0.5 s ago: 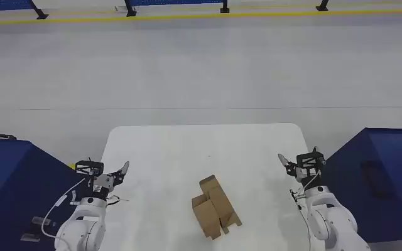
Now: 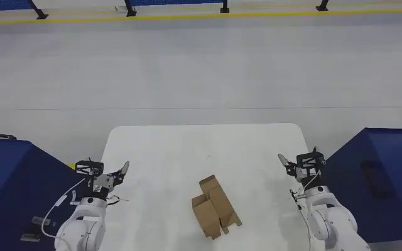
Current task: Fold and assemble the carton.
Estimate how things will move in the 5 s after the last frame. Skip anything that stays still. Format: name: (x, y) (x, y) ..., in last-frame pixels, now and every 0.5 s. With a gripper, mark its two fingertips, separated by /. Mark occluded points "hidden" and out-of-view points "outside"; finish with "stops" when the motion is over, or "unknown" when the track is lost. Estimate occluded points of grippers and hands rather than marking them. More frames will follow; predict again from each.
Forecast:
flat brown cardboard carton: (215, 208) (215, 208) (215, 208) (215, 208) (215, 208) (216, 207) (221, 205) (224, 207) (228, 199) (232, 195) (238, 191)
robot's left gripper: (92, 158)/(132, 163) (131, 181)/(157, 185) (138, 187)/(158, 183) (179, 202)/(192, 198) (189, 217)/(206, 210) (200, 216)/(210, 210) (206, 206)/(206, 206) (207, 213)/(208, 213) (210, 203)/(210, 203) (213, 203)/(213, 203) (210, 205)/(208, 206)
robot's right gripper: (276, 156)/(314, 149) (276, 156)/(314, 149) (276, 156)/(314, 149) (276, 156)/(314, 149) (276, 156)/(314, 149) (276, 156)/(314, 149) (274, 157)/(312, 149) (265, 183)/(273, 170) (267, 180)/(258, 183) (251, 186)/(245, 190) (238, 192)/(238, 192)

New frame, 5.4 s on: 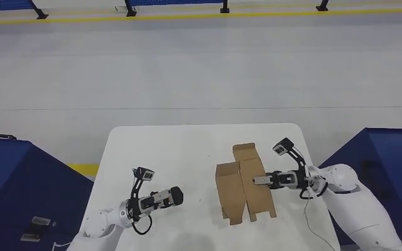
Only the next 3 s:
flat brown cardboard carton: (245, 185) (261, 159) (268, 157) (285, 151) (261, 136) (261, 120) (304, 109)
robot's right gripper: (252, 181)/(252, 181) (264, 160)/(263, 160) (282, 159)/(282, 159) (298, 145)/(297, 146) (258, 149)/(258, 150) (261, 133)/(261, 133) (296, 119)/(295, 120)

